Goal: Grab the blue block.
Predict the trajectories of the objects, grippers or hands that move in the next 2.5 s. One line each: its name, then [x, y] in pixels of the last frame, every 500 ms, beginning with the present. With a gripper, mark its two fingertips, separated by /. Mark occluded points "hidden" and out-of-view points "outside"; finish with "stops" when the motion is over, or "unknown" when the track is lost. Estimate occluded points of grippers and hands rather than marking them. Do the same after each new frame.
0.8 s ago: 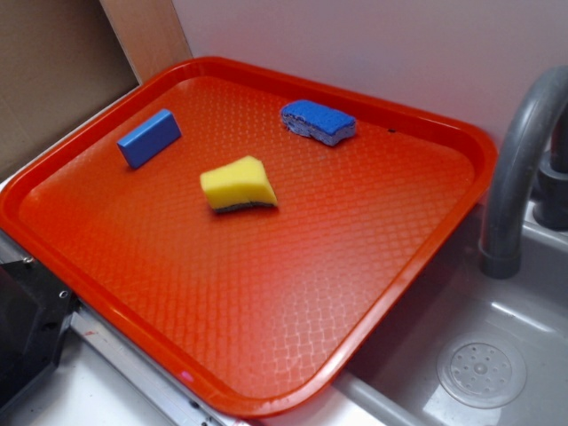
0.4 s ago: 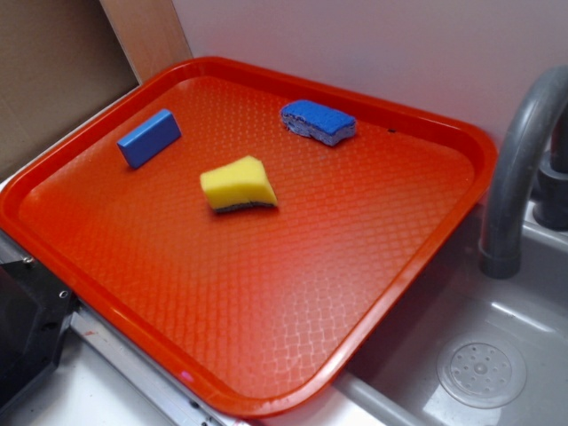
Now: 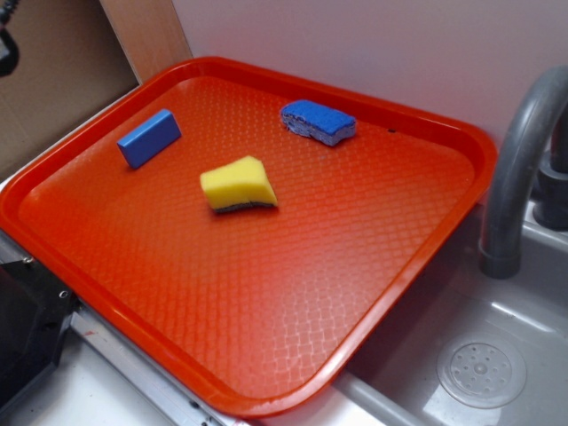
robot's right gripper: outside/[12, 45] [15, 38]/[56, 53] [65, 70]/[104, 85] [101, 99]/[140, 112] [124, 125]/[161, 138] [142, 129]/[161, 137]

